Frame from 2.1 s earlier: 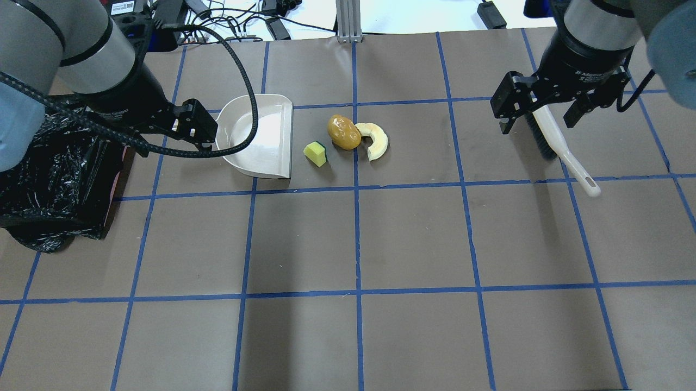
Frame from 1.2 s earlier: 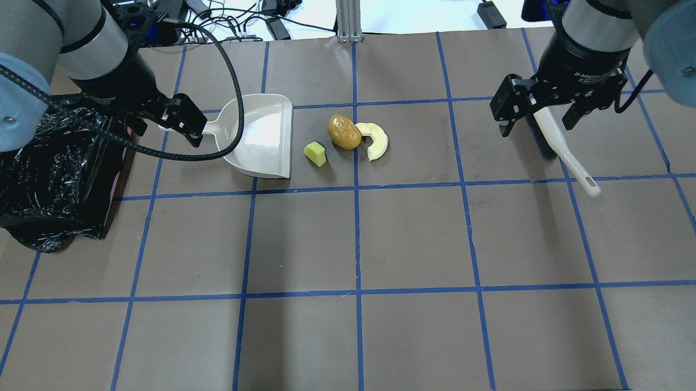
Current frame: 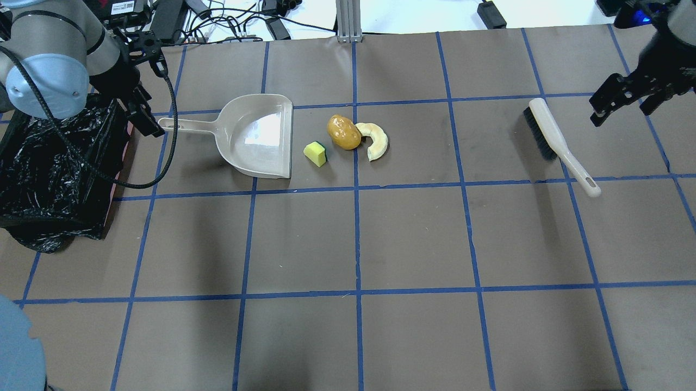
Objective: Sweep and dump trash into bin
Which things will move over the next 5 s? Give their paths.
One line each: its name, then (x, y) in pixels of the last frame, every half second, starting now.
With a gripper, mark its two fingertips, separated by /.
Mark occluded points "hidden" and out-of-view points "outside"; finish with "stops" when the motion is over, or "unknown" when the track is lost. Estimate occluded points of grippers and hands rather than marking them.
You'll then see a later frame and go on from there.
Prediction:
robot's left gripper: (150, 103)/(162, 135) (171, 92)/(172, 125) (182, 99)/(181, 131) (183, 109)/(181, 140) (178, 116)/(175, 146) (180, 122)/(176, 151) (188, 126)/(185, 145) stops
robot's right gripper: (594, 123)/(640, 112) (588, 142)/(629, 133) (573, 158)/(610, 151) (564, 166)/(599, 159) (561, 170)/(591, 165) (562, 174)/(586, 169) (564, 176)/(582, 172) (565, 175)/(584, 171) (569, 176)/(586, 173) stops

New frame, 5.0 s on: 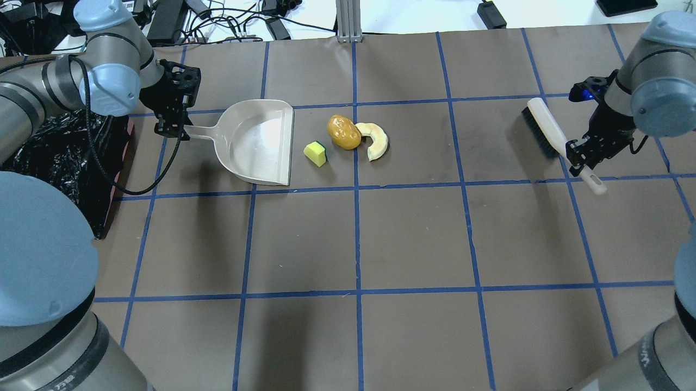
white brush with black bristles: (559, 142) (547, 135) (533, 128) (487, 128) (443, 134) (415, 149) (397, 152) (374, 156) (351, 161) (329, 163) (309, 161)
yellow-green sponge piece: (315, 153) (315, 153) (315, 153) (315, 153) (315, 153) (315, 153) (315, 153) (312, 152) (308, 151) (298, 147) (280, 141)
brown potato: (344, 131) (344, 131) (344, 131) (344, 131) (344, 131) (344, 131) (344, 131) (332, 129) (319, 127) (307, 124) (293, 120)
pale curved bread piece: (374, 140) (374, 140) (374, 140) (374, 140) (374, 140) (374, 140) (373, 140) (356, 140) (338, 140) (327, 140) hidden
robot's right gripper: (574, 174)/(584, 172) (574, 169)/(585, 167) (541, 162)/(552, 161) (487, 160)/(498, 160) (440, 166)/(451, 167) (410, 179)/(421, 181) (392, 186)/(403, 188) (373, 190)/(384, 193) (345, 196)/(356, 199) (314, 197)/(325, 201) (293, 194)/(303, 199)

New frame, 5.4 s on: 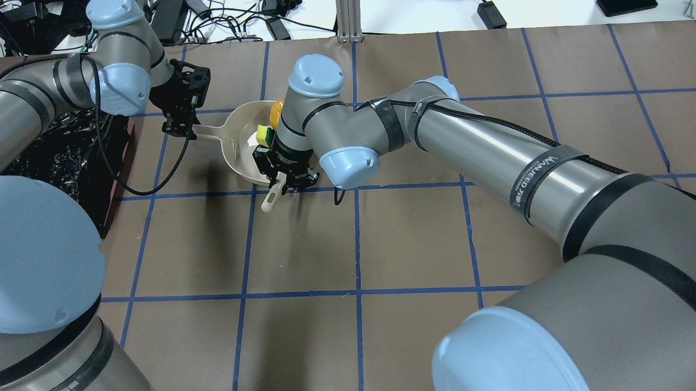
white dustpan: (250, 142) (250, 142) (250, 142) (251, 142) (252, 141) (251, 136) (238, 129) (206, 122) (159, 114) (100, 111) (34, 131)
white brush with black bristles: (294, 159) (274, 161) (258, 166) (286, 150) (314, 133) (392, 117) (479, 104) (526, 109) (557, 117) (556, 129) (555, 133)
yellow-green sponge piece: (265, 136) (246, 134) (234, 137) (238, 136) (242, 136) (241, 131) (228, 125) (195, 121) (148, 114) (86, 112) (17, 134)
brown potato: (283, 117) (267, 117) (257, 120) (260, 121) (264, 121) (263, 116) (249, 109) (216, 102) (169, 95) (109, 90) (42, 111)
pale curved bread piece: hidden hidden hidden hidden (271, 142) (273, 137) (260, 130) (229, 124) (184, 116) (126, 113) (61, 133)
robot's left gripper: (197, 129)/(194, 140) (197, 129)/(195, 140) (198, 129)/(195, 140) (198, 129)/(195, 140) (199, 128)/(196, 139) (198, 123)/(195, 134) (184, 120)/(182, 131) (153, 118)/(152, 130) (93, 113)/(92, 125) (23, 111)/(22, 124) outside
robot's right gripper: (273, 187)/(283, 192) (253, 189)/(264, 195) (235, 194)/(246, 199) (239, 185)/(250, 191) (289, 165)/(300, 171) (381, 150)/(393, 153) (475, 135)/(488, 137) (543, 139)/(556, 139) (563, 150)/(575, 149) (562, 160)/(574, 160) (562, 163)/(573, 162)

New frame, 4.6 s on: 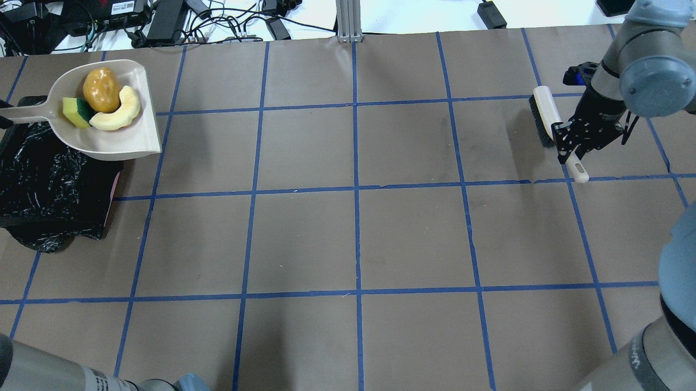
white dustpan: (91, 111) (30, 135) (5, 160) (4, 170) (2, 180) (2, 183) (2, 184) (2, 185) (14, 162) (76, 126) (180, 113)
yellow-green sponge piece: (77, 112) (17, 134) hidden hidden hidden hidden (31, 170) (62, 191) (68, 195) stops
brown potato: (101, 89) (38, 114) (5, 138) (2, 146) (2, 153) (20, 148) (80, 167) (78, 173) (77, 174) hidden (77, 174)
pale curved bread piece: (117, 113) (56, 137) (24, 161) (17, 171) (13, 179) (25, 179) (55, 184) hidden hidden hidden hidden
robot's left gripper: (12, 114)/(11, 127) outside outside outside outside outside outside outside outside outside (122, 91)/(118, 103)
robot's right gripper: (562, 161)/(573, 161) (562, 163)/(573, 162) (563, 163)/(574, 163) (563, 163)/(574, 163) (561, 165)/(573, 165) (560, 164)/(576, 164) (554, 159)/(593, 158) (577, 139)/(624, 136) (586, 118)/(640, 117) (530, 115)/(584, 114) (493, 119)/(545, 116)

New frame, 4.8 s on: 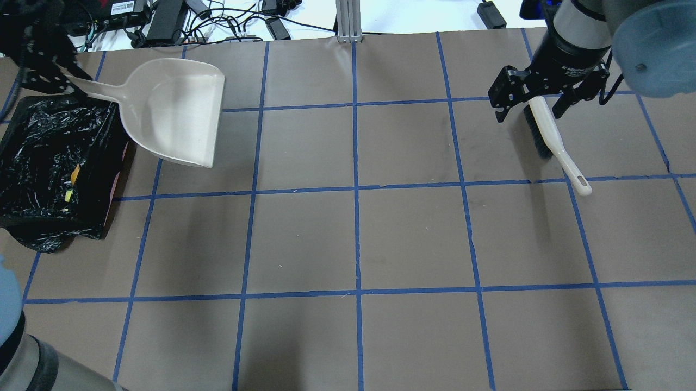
white dustpan: (161, 109) (224, 122) (244, 129) (244, 133) stops
robot's left gripper: (88, 85)/(84, 99) (168, 104)/(165, 116) (190, 111)/(187, 122) (191, 112)/(188, 123) (191, 111)/(188, 126) (186, 88)/(183, 107) (175, 60)/(180, 83) (136, 48)/(162, 75) (132, 75)/(182, 83) (150, 132)/(207, 124) (151, 139)/(207, 130)
robot's right gripper: (500, 119)/(552, 115) (490, 122)/(542, 120) (488, 125)/(541, 122) stops

